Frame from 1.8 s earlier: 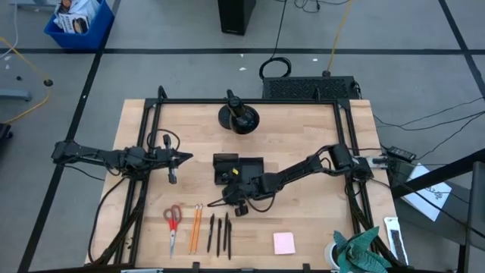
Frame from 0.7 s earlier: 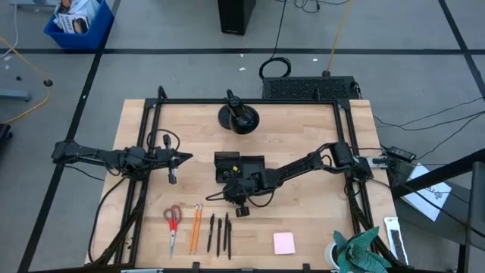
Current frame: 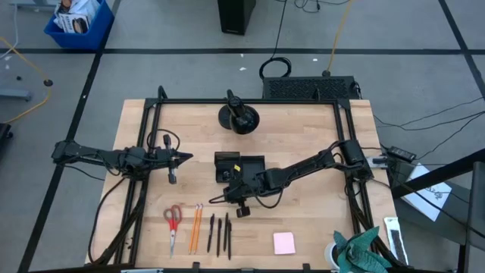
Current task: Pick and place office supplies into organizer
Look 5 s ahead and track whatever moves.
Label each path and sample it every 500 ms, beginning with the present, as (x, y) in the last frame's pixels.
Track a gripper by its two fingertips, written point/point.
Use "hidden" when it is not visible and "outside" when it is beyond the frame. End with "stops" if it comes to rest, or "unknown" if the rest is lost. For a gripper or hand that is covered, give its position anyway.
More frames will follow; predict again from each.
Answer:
robot's right gripper: (225, 194)/(225, 192) (225, 175)/(225, 174) (231, 199)/(229, 193) (231, 197)/(229, 189) (233, 199)/(231, 192) (234, 199)/(233, 197) (227, 201)/(226, 199) (223, 175)/(222, 173) (225, 174)/(225, 170) (225, 173)/(224, 166) (241, 144)/(241, 142)

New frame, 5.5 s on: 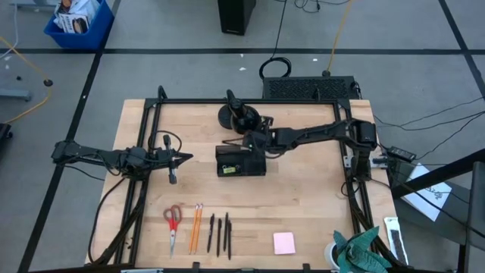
robot's left gripper: (193, 155)/(193, 156) (193, 154)/(193, 154) (193, 154)/(193, 154) (193, 154)/(193, 155) (193, 153)/(193, 154) (195, 162)/(195, 162) (194, 175)/(194, 175) (186, 187)/(186, 187) (186, 206)/(186, 206) (195, 229)/(195, 229) (211, 232)/(211, 233)
robot's right gripper: (255, 135)/(255, 135) (256, 144)/(256, 144) (256, 146)/(256, 146) (253, 142)/(253, 141) (242, 169)/(243, 162) (246, 176)/(246, 171) (255, 172)/(255, 172) (256, 172)/(256, 172) (259, 185)/(259, 185) (266, 188)/(266, 188) (283, 192)/(283, 192)

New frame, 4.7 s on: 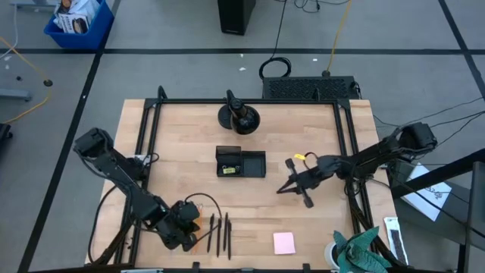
orange pencil: (193, 229) (193, 229) (193, 229) (193, 229) (193, 229) (193, 229) (193, 229) (191, 227) (190, 221) (195, 206) (199, 194)
robot's left gripper: (200, 229)/(200, 230) (214, 225)/(214, 225) (200, 214)/(200, 214) (197, 212)/(197, 212) (193, 211)/(197, 214) (193, 208)/(199, 213) (191, 208)/(197, 213) (197, 210)/(199, 212) (203, 206)/(203, 207) (209, 196)/(210, 196) (231, 165)/(231, 166)

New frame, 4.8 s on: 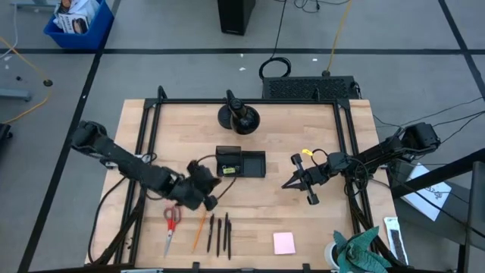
orange pencil: (199, 194) hidden hidden hidden (231, 152) stops
robot's left gripper: (222, 179)/(222, 180) (241, 150)/(241, 151) (248, 137)/(248, 138) (250, 139)/(251, 140) (242, 140)/(243, 141) (238, 141)/(238, 143) (237, 144)/(237, 146) (236, 146)/(236, 147) (236, 146)/(237, 150) (239, 146)/(240, 151) (223, 191)/(224, 197)

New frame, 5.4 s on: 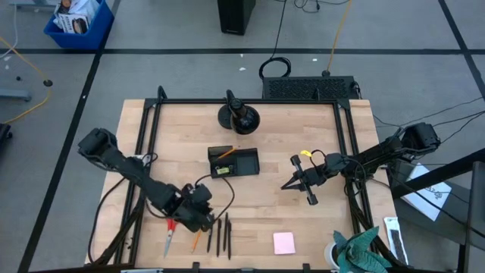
robot's left gripper: (211, 204)/(214, 209) (206, 206)/(209, 210) (206, 211)/(209, 215) (207, 211)/(210, 215) (207, 211)/(211, 215) (210, 213)/(211, 214) (215, 212)/(216, 212) (220, 206)/(221, 206) (228, 191)/(228, 192) (239, 171)/(240, 173) (242, 145)/(242, 147)

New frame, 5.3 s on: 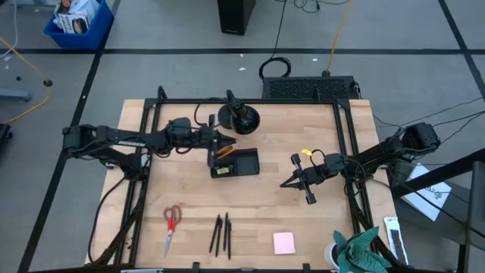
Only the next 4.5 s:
robot's left gripper: (236, 140)/(236, 140) (229, 139)/(229, 140) (233, 143)/(233, 144) (235, 145)/(235, 146) (235, 145)/(236, 149) (234, 139)/(235, 146) (225, 157)/(227, 163) (227, 213)/(228, 219) (216, 228)/(219, 233) (216, 223)/(218, 227)

